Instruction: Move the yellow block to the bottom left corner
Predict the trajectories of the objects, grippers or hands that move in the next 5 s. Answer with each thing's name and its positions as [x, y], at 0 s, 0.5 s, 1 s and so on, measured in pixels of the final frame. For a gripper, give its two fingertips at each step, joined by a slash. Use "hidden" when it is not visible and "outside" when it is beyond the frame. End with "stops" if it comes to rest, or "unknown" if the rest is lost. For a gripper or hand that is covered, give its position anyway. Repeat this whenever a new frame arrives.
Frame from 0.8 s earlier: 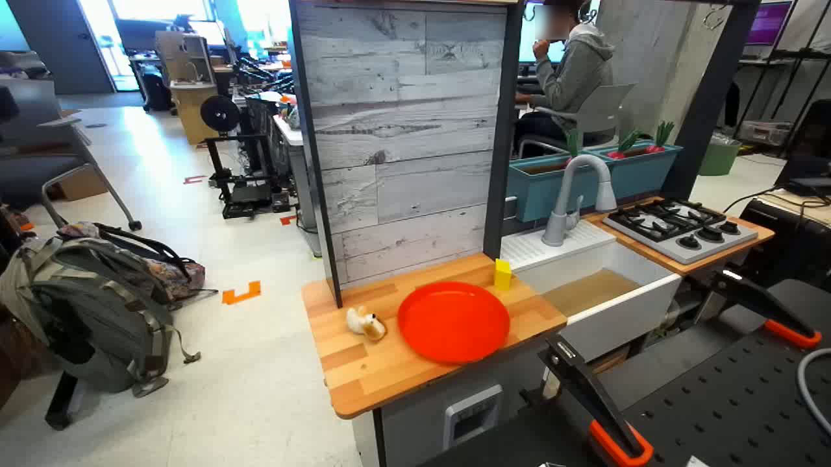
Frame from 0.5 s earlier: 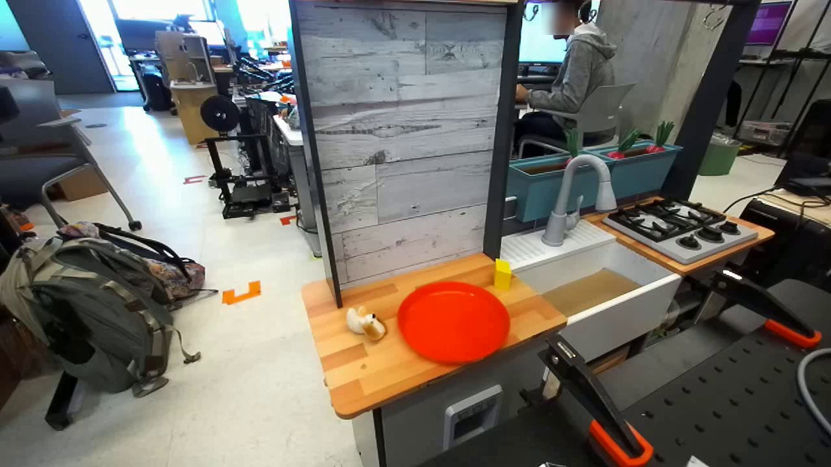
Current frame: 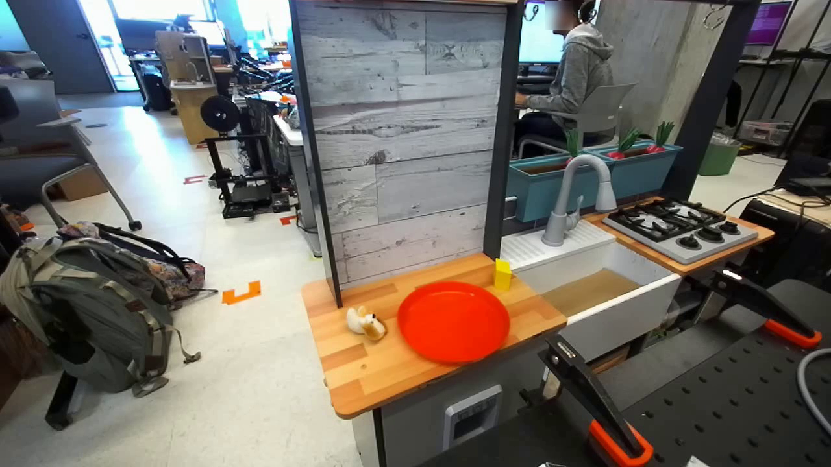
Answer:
yellow block: [503, 275] [503, 275] [503, 275] [503, 275] [503, 275] [503, 275] [502, 275] [502, 275] [500, 274] [488, 271] [463, 270]
gripper: outside [745, 83]/[674, 62] [629, 146]/[570, 128] [616, 163]/[561, 148] [603, 184]/[549, 168] [571, 235]/[521, 219] [547, 262]/[501, 246] [527, 273]/[488, 258] [506, 276]/[491, 270] [500, 276]/[485, 270] [467, 268]/[451, 262]

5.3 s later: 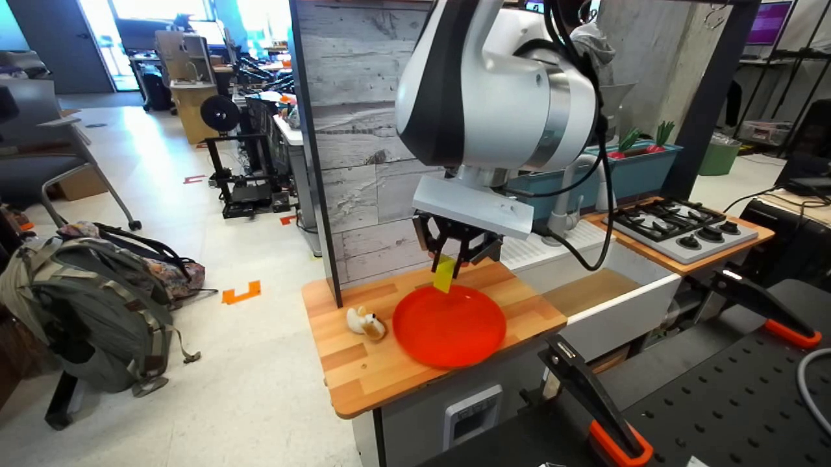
yellow block: [444, 274] [426, 302] [404, 334] [393, 344] [389, 342] [394, 322] [386, 315] [374, 329] [371, 346] stops
red plate: [449, 326] [449, 326] [447, 328] [438, 334] [436, 343] [449, 354] [449, 354] [449, 354] [451, 354] [457, 354] [458, 354]
gripper: [453, 275]/[436, 270] [435, 302]/[416, 299] [413, 334]/[393, 333] [396, 351]/[375, 352] [396, 345]/[375, 345] [406, 316]/[387, 315] [395, 315]/[374, 313] [382, 325]/[361, 323] [381, 347]/[361, 345] [394, 345]/[349, 341] [390, 336]/[328, 331]

